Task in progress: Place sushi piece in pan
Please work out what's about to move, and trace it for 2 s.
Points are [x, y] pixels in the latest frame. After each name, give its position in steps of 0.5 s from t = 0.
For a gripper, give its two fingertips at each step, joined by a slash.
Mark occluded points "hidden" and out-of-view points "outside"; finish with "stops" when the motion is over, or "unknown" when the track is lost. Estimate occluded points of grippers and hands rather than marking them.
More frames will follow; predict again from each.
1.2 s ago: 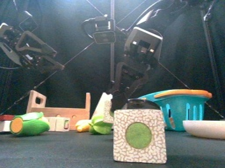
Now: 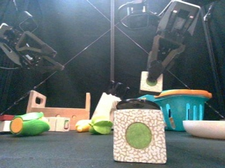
wooden sushi block with green centre: [152, 83] [176, 90] [196, 98] [198, 110] [200, 119]
right gripper: [150, 81]/[151, 85] [175, 88]/[174, 91] [195, 96]/[193, 98] [197, 106]/[195, 107] [200, 113]/[197, 114]

